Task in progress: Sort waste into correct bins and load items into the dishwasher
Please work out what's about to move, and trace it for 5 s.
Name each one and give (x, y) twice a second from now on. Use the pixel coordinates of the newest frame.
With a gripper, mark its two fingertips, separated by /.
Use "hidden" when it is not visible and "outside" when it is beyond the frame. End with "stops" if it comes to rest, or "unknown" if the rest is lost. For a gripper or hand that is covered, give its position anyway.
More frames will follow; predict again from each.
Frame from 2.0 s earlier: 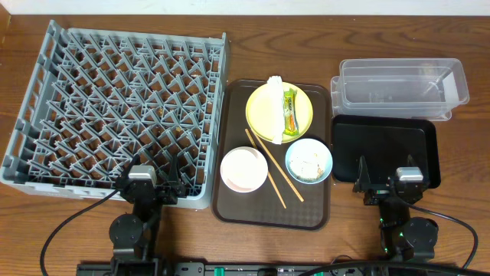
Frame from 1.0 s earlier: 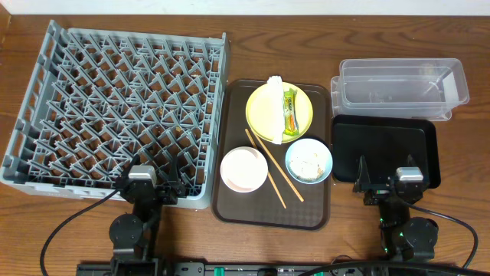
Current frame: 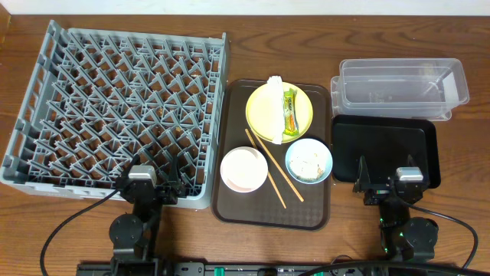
white paper napkin: (276, 110) (276, 110) (276, 110) (276, 110) (276, 110) (276, 110) (276, 110) (278, 103) (285, 85) (291, 68) (354, 71)
green snack wrapper: (290, 112) (290, 112) (290, 112) (290, 112) (290, 112) (290, 112) (290, 112) (290, 112) hidden hidden (386, 82)
robot's left gripper: (141, 154)/(176, 157) (141, 154)/(176, 157) (141, 154)/(176, 157) (141, 155)/(176, 155) (138, 158)/(174, 156) (140, 165)/(175, 162) stops
robot's right gripper: (363, 157)/(407, 157) (363, 157)/(407, 157) (363, 157)/(407, 157) (367, 152)/(411, 152) (365, 137)/(409, 137) (349, 109)/(388, 107) (309, 104)/(339, 98) (280, 102)/(307, 97) (277, 119)/(295, 118) (289, 93)/(289, 93) (382, 68)/(382, 68)

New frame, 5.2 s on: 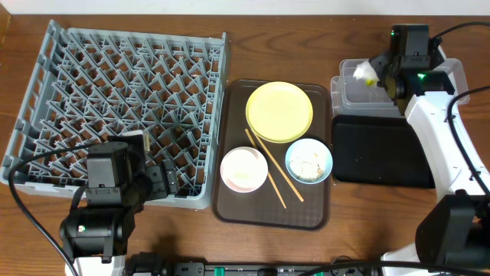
white paper napkin: (384, 74) (381, 88) stops
green snack wrapper: (386, 82) (379, 106) hidden (379, 106) (379, 106) (379, 106) (379, 106) hidden (379, 106) stops
light blue bowl: (309, 161) (309, 161) (309, 161) (309, 161) (309, 161) (310, 158) (327, 140) (351, 136) (358, 139) (368, 135) (390, 132)
rice and food scraps: (308, 163) (308, 163) (308, 163) (308, 163) (308, 163) (309, 160) (326, 143) (352, 141) (364, 152) (371, 156) (374, 155)
robot's right gripper: (386, 56)/(399, 78) (356, 52)/(387, 73) (290, 129)/(323, 125) (276, 163)/(297, 158) (284, 162)/(288, 161) (288, 160)/(288, 160) (310, 132)/(310, 132) (334, 131)/(334, 131) (355, 131)/(355, 131) (367, 126)/(367, 126) (402, 121)/(402, 121)

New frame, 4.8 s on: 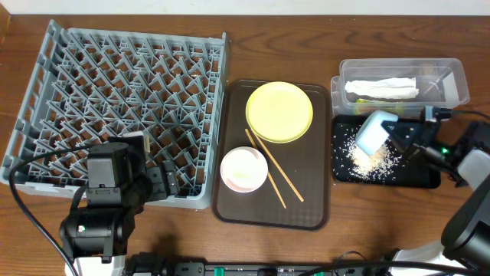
light blue bowl: (376, 133) (410, 131) (396, 132) (381, 133) (365, 132) (347, 130) (328, 127) hidden (282, 113) stops
rice and food scraps: (370, 156) (381, 155) stops
robot's right gripper: (384, 124)/(384, 124) (423, 122)/(423, 122) (412, 121)/(412, 121) (384, 117)/(384, 117) (367, 128)/(367, 128) (352, 124)/(352, 124) (315, 128)/(315, 128) (278, 108)/(278, 108) (267, 126)/(272, 123) (255, 123)/(266, 117) (251, 158)/(257, 154)

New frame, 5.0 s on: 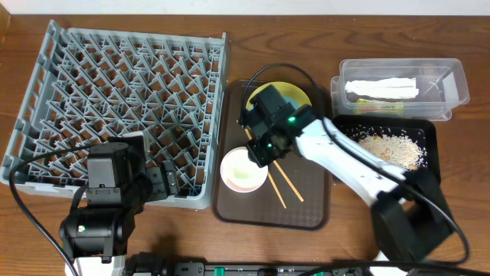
white cup: (243, 168) (260, 138) (276, 108) (267, 109) (251, 117) (239, 123) (238, 123) (237, 122) stops
robot's left gripper: (140, 165)/(176, 162) (141, 164)/(176, 159) (181, 130)/(209, 133) (224, 116)/(231, 134) (227, 120)/(231, 141) (229, 118)/(231, 138) (230, 115)/(231, 135) (236, 120)/(237, 136) (239, 120)/(241, 135) (239, 119)/(241, 133) (239, 115)/(241, 131)
robot's right gripper: (251, 158)/(257, 154) (261, 154)/(261, 154) (291, 101)/(291, 101) (272, 104)/(272, 104) (252, 118)/(252, 118) (245, 119)/(245, 119) stops

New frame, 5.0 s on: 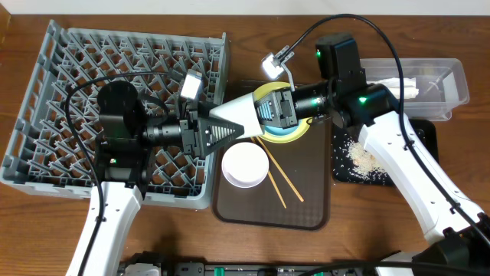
white cup: (237, 119) (237, 117) (230, 105) (195, 94) (178, 100) (163, 120) (148, 141) (140, 153) stops
robot's left gripper: (239, 115)/(241, 131) (239, 114)/(241, 130) (227, 102)/(232, 117) (191, 96)/(201, 105) (170, 108)/(188, 107) (121, 146)/(148, 136) (123, 155)/(149, 144) (125, 159)/(156, 146) (139, 149)/(140, 149) (139, 151)/(141, 150) (157, 143)/(176, 134)
robot's right gripper: (242, 116)/(242, 116) (242, 116)/(242, 116) (243, 115)/(247, 113) (272, 113)/(283, 115) (304, 129)/(320, 129) (351, 119)/(365, 121) (351, 121)/(365, 123) (351, 121)/(365, 123) (351, 122)/(366, 123) (351, 123)/(366, 125) (339, 122)/(377, 126)

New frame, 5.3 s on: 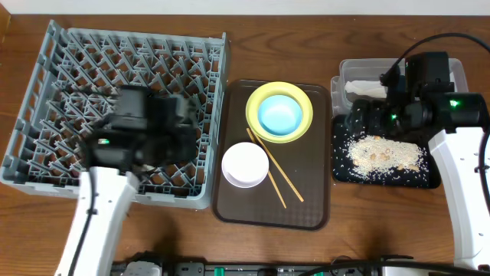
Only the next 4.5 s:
pale pink bowl: (245, 165) (245, 165) (244, 167) (241, 171) (239, 141) (199, 92) (166, 89) (155, 99) (153, 106) (151, 113)
robot's left gripper: (200, 143)/(202, 143) (238, 153)/(258, 164) (254, 171)/(272, 183) (261, 183)/(263, 184) (270, 167)/(271, 167) (224, 103)/(225, 104) (172, 82)/(173, 82) (155, 89)/(155, 88) (135, 101)/(136, 90) (113, 117)/(118, 101)

